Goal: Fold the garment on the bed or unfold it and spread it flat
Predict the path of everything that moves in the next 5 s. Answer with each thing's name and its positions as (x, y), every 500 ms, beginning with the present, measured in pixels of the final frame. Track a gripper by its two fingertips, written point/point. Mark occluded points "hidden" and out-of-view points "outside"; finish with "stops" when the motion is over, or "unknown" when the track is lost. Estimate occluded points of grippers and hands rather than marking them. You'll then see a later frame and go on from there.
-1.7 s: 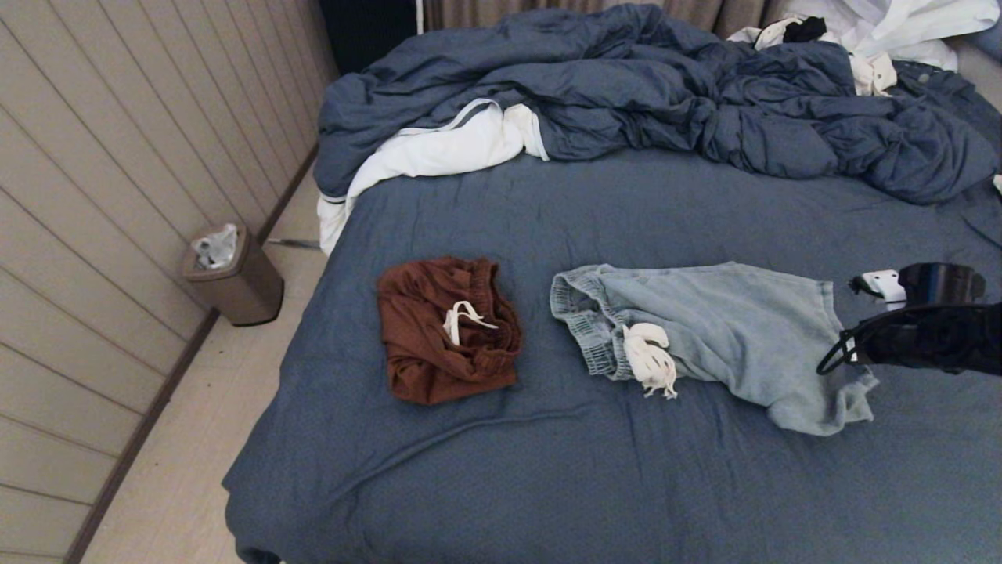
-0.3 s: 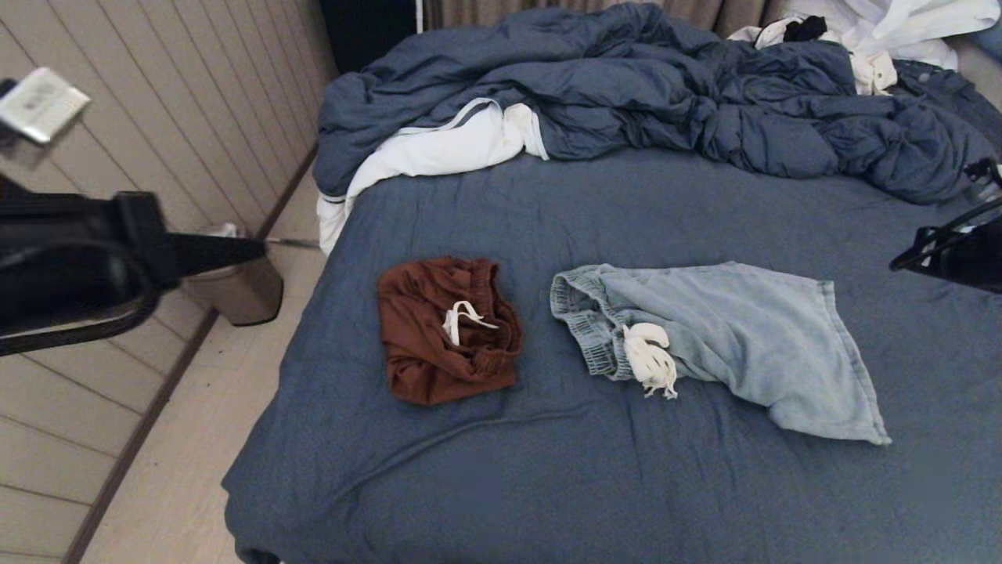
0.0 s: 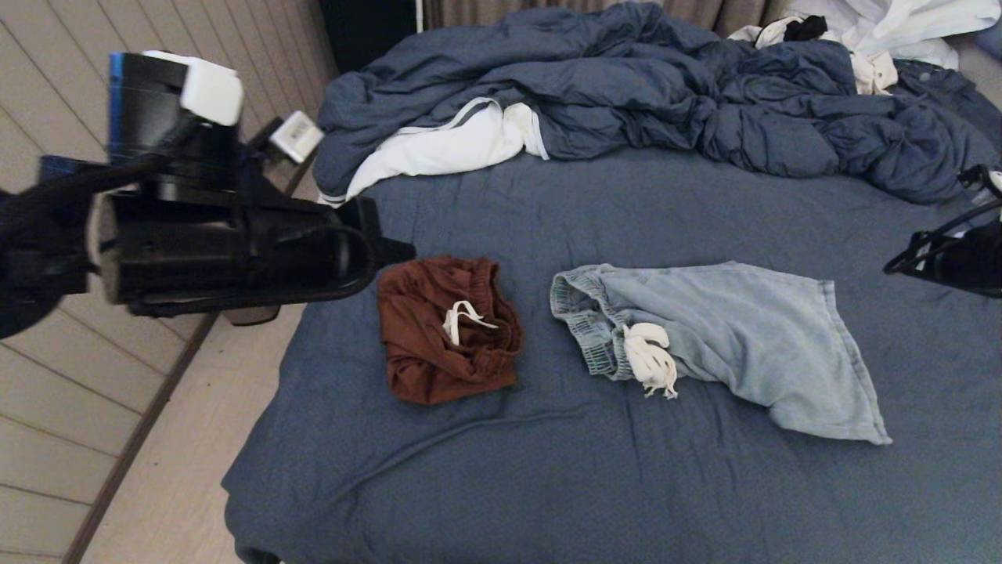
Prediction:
robot's left gripper: (416, 251)/(417, 250) (560, 281)/(561, 280) (610, 341)/(612, 341) (594, 352)/(602, 351) (575, 348)/(618, 344) (571, 355)/(626, 351) (584, 358)/(613, 356) (598, 360)/(599, 360) (596, 349)/(598, 349) (576, 373)/(578, 373) (540, 354)/(541, 354)
robot's right gripper: (907, 270)/(909, 271) (888, 288)/(890, 288) (855, 303)/(858, 303) (848, 298)/(850, 298) (842, 294)/(844, 295) (835, 293)/(837, 293) (822, 294)/(824, 294) (817, 291)/(819, 292) (815, 284)/(817, 285) (794, 285)/(796, 286) (735, 284)/(737, 284)

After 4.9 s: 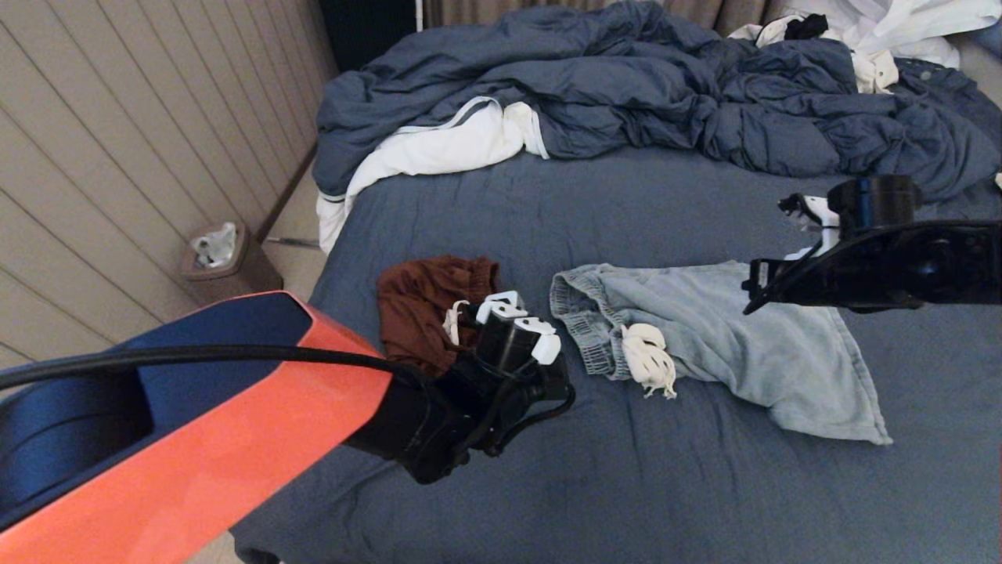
robot's left gripper: (549, 357)/(550, 357) (409, 346)/(411, 346) (373, 356)/(374, 355) (372, 364)/(374, 363) (375, 370)/(377, 370) (384, 383)/(385, 383) (385, 385)/(386, 385) (401, 387)/(403, 387) (406, 393)/(407, 392) (408, 400)/(410, 400) (409, 405)/(411, 405)
robot's right gripper: (750, 285)/(752, 285) (632, 274)/(637, 273) (573, 303)/(610, 287) (571, 330)/(616, 305) (578, 317)/(629, 287) (583, 328)/(636, 296) (579, 338)/(630, 307) (589, 278)/(649, 257) (605, 290)/(664, 272) (614, 290)/(645, 281) (634, 278)/(636, 278)

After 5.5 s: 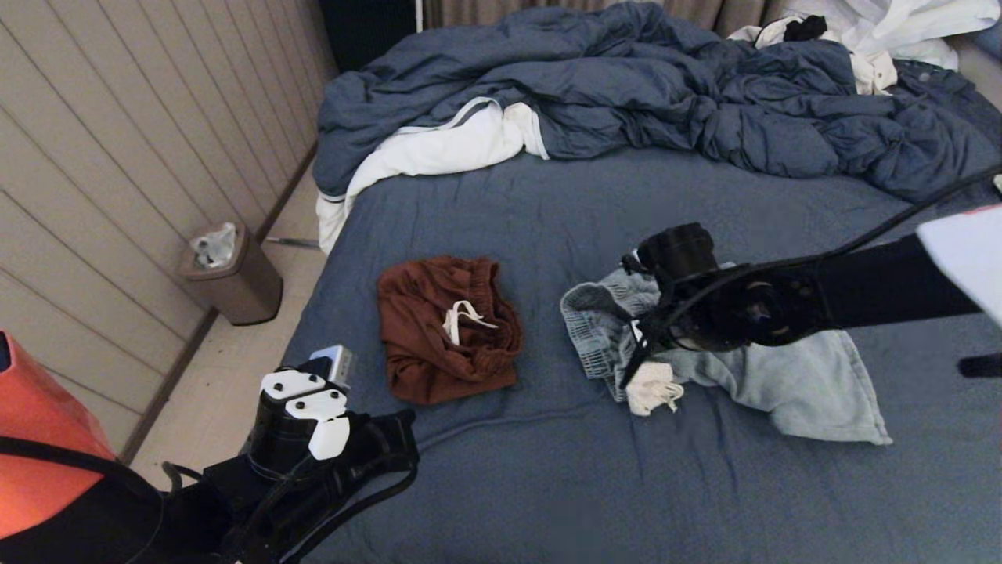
light blue denim shorts: (733, 345) (733, 366) (735, 383) (739, 400) (742, 417) stops
robot's left gripper: (414, 412)/(416, 412) (422, 423)/(423, 423) (436, 432)/(437, 432) (439, 443)/(440, 443) (439, 440)/(440, 440) (459, 370)/(461, 369) (529, 321)/(531, 321) (603, 362)/(604, 362) (651, 401)/(653, 402) stops
robot's right gripper: (670, 324)/(672, 323) (733, 454)/(736, 453) outside outside (733, 509)/(792, 484) (759, 369)/(840, 362) (793, 359)/(874, 361) (777, 356)/(852, 359) (788, 382)/(844, 385) (812, 389)/(814, 389) (845, 414)/(847, 415)

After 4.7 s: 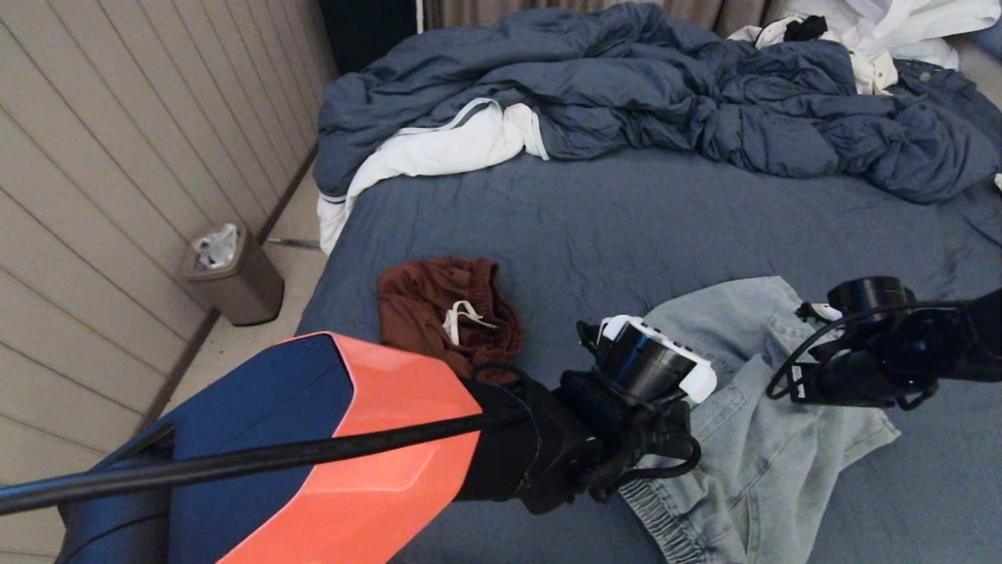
light blue denim shorts: (742, 417) (742, 419) (764, 436) stops
robot's left gripper: (654, 406)/(655, 406) (657, 400)/(659, 400) (656, 399)/(658, 400) (654, 400)/(656, 400) (644, 384)/(645, 384) (577, 359)/(579, 359) (602, 403)/(603, 403) (607, 415)/(608, 415) (591, 428)/(635, 428) (605, 463)/(676, 466) (624, 469)/(687, 472)
robot's right gripper: (813, 394)/(815, 394) (883, 452)/(885, 453) outside outside (906, 525)/(984, 524) (910, 370)/(913, 370) (836, 313)/(838, 313) (804, 288)/(806, 288) (793, 285)/(795, 286) (792, 293)/(794, 293) (797, 297)/(799, 297)

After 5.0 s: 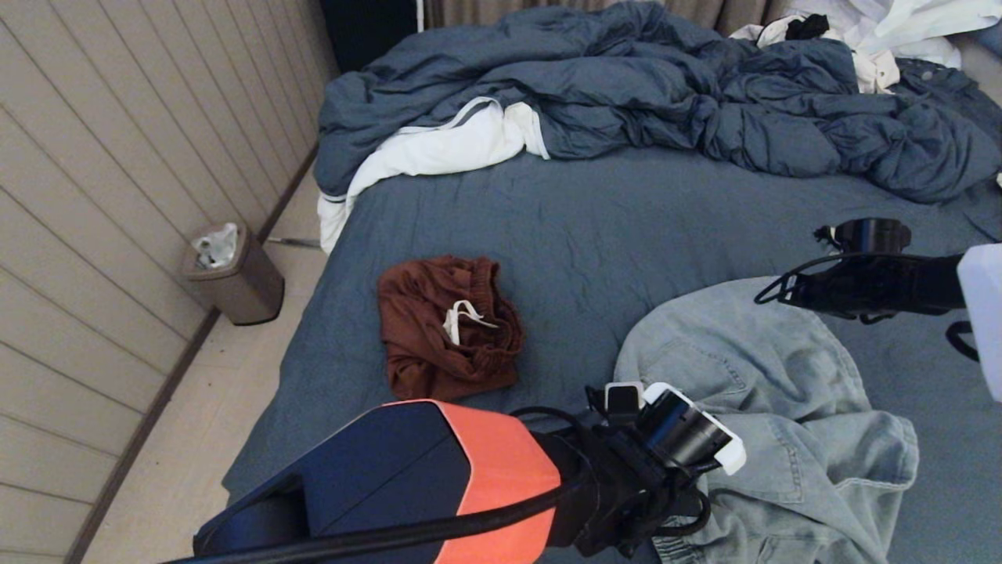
light blue denim shorts: (759, 432) (759, 432) (751, 428) (753, 429) (755, 432) (757, 434) (751, 431) (744, 419) (714, 393) (691, 336) (686, 283)
robot's left gripper: (624, 469)/(687, 472) (624, 441)/(627, 441) (592, 401)/(594, 401) (595, 413)/(597, 413) (655, 527)/(658, 527) outside (669, 549)/(672, 550) (614, 429)/(617, 429) (576, 371)/(579, 371) (562, 303)/(565, 303) (537, 249)/(541, 249)
robot's right gripper: (797, 297)/(799, 297) (799, 290)/(801, 291) (795, 290)/(797, 291) (784, 286)/(806, 291) (766, 290)/(809, 299) (759, 295)/(810, 306) (774, 297)/(794, 301) (797, 279)/(800, 279) (838, 227)/(842, 228) (896, 162)/(900, 163) (952, 117)/(956, 118)

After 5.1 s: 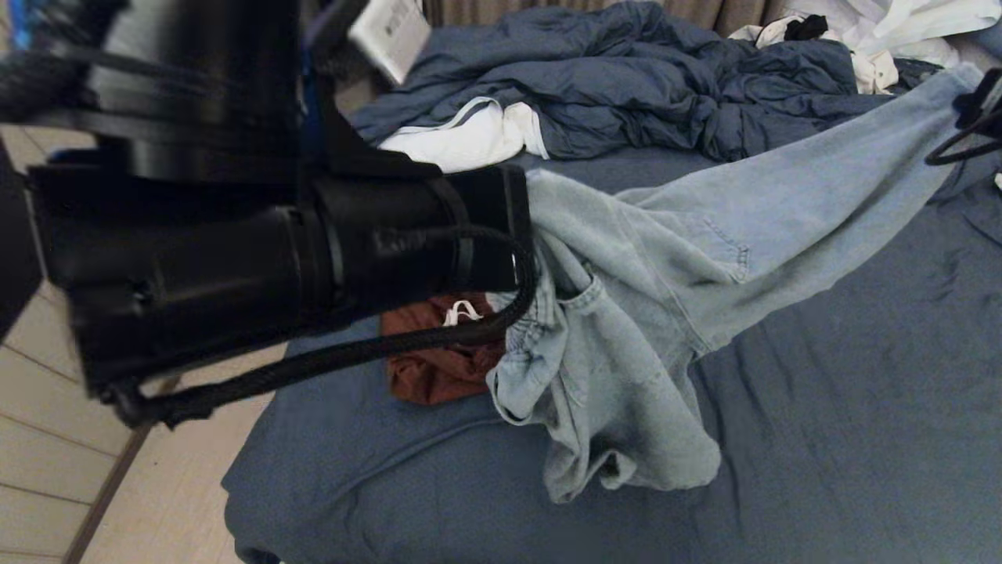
light blue denim shorts: (686, 271) (668, 228) (707, 215) (755, 276) (772, 326) (765, 355) (750, 364) (745, 366) stops
robot's left gripper: (529, 219)/(533, 219) (502, 96)/(507, 94) (585, 46)/(590, 44) (665, 182)/(668, 181) (680, 286)/(683, 287) (680, 351)/(683, 351) (700, 357)/(702, 358) (734, 370)/(737, 370) (693, 354)/(733, 363) (703, 344)/(784, 360) (538, 356)/(540, 356)
robot's right gripper: (968, 104)/(973, 105) outside outside outside outside outside (995, 321)/outside (993, 315)/outside (988, 313)/outside (974, 305)/outside (847, 269)/(869, 275)

